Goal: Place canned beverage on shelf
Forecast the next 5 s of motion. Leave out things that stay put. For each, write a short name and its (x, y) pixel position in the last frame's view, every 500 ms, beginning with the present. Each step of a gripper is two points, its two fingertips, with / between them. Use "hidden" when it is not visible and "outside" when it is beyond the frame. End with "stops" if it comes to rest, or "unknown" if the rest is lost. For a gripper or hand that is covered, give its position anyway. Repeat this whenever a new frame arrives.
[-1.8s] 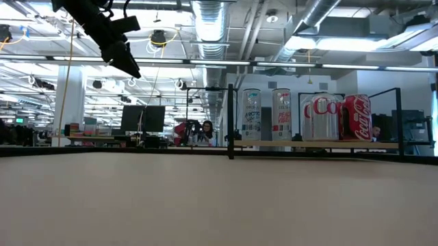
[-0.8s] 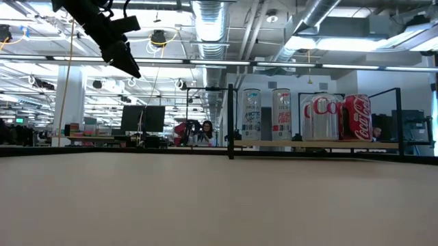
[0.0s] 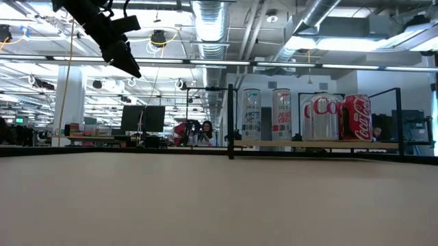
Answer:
Celsius Peach Vibe can: hidden hidden (355, 107) (333, 119) (330, 120) (332, 120) (332, 120) (330, 120) (310, 108) (282, 94) (281, 102)
robot's right gripper: outside outside (361, 93)/(352, 99) (347, 101)/(339, 105) (353, 89)/(346, 95) (358, 81)/(365, 82) (314, 69)/(331, 78) (307, 97)/(327, 98) (291, 78)/(304, 78) (263, 71)/(271, 73) (270, 92)/(278, 94)

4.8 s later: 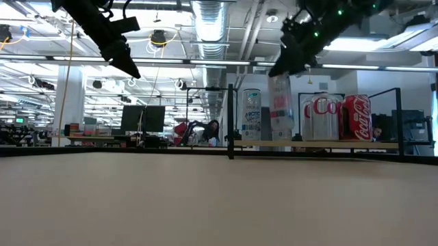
Celsius Peach Vibe can: (281, 100) (282, 104) (284, 108) (285, 110) (285, 110) (285, 110) (289, 110) stops
robot's left gripper: (137, 71)/(140, 77) (138, 71)/(140, 77) (138, 71)/(140, 77) (138, 71)/(140, 77) (138, 71)/(140, 77) (139, 70)/(141, 76) (139, 70)/(141, 76) (139, 70)/(141, 76) (144, 19)/outside outside outside
robot's right gripper: (265, 80)/(272, 82) (270, 93)/(278, 95) (269, 93)/(280, 96) (267, 52)/(275, 58) (264, 64)/(273, 67) (268, 91)/(268, 91) (276, 95)/(276, 95) (263, 87)/(264, 87) (276, 38)/(276, 39) (278, 72)/(278, 72) (279, 106)/(279, 105)

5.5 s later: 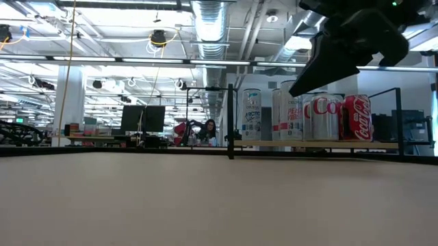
Celsius Arctic Vibe can: hidden hidden hidden hidden hidden hidden hidden (182, 96) (170, 102) (172, 109) (173, 114)
robot's left gripper: outside outside outside outside outside outside (136, 68)/(136, 51) (171, 86)/(175, 73) (164, 87)/(164, 77) (165, 87)/(165, 76) (151, 87)/(148, 78)

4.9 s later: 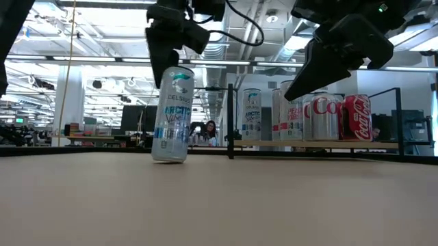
robot's left gripper: (161, 88)/(160, 77) (139, 60)/(135, 52) (126, 54)/(125, 51) (115, 52)/(123, 60) (111, 51)/(118, 62) stops
robot's right gripper: (284, 108)/(283, 108) (280, 104)/(279, 104) (219, 5)/(219, 6) (188, 16)/(187, 23) (172, 48)/(168, 60) (176, 61)/(175, 71) (173, 73)/(171, 82) (175, 76)/(172, 85) (170, 71)/(169, 81) (170, 71)/(168, 81) (173, 80)/(173, 86)

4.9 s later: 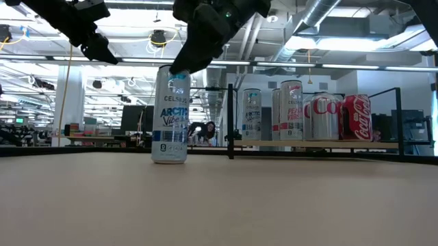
Celsius Arctic Vibe can: (171, 114) (170, 114) (204, 68) (230, 81) (255, 95) (254, 106) stops
robot's right gripper: (172, 78)/(172, 84) (171, 83)/(172, 88) (204, 39)/(200, 49) (257, 23)/(253, 34) (251, 74)/(251, 78) (249, 89)/(250, 92) (249, 89)/(250, 92) (248, 88)/(250, 91) (247, 82)/(249, 86) (257, 44)/(257, 55) (325, 8)/(318, 29)

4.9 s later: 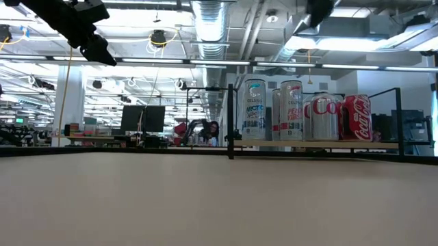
robot's left gripper: (108, 52)/(116, 63) (109, 52)/(116, 63) (143, 45)/(148, 35) (120, 6)/outside (122, 46)/(118, 27) (125, 77)/(122, 62) (124, 91)/(123, 79) (122, 82)/(120, 71) (123, 70)/(118, 58) (121, 81)/(113, 67) (121, 82)/(114, 68)
robot's right gripper: (313, 21)/(307, 40) outside/(333, 18) outside/(288, 5) outside/(297, 3) (313, 32)/(312, 32) (319, 66)/(319, 67) (318, 85)/(318, 85) (321, 83)/(321, 84) (336, 80)/(336, 81) (346, 81)/(345, 82) (346, 80)/(345, 80)

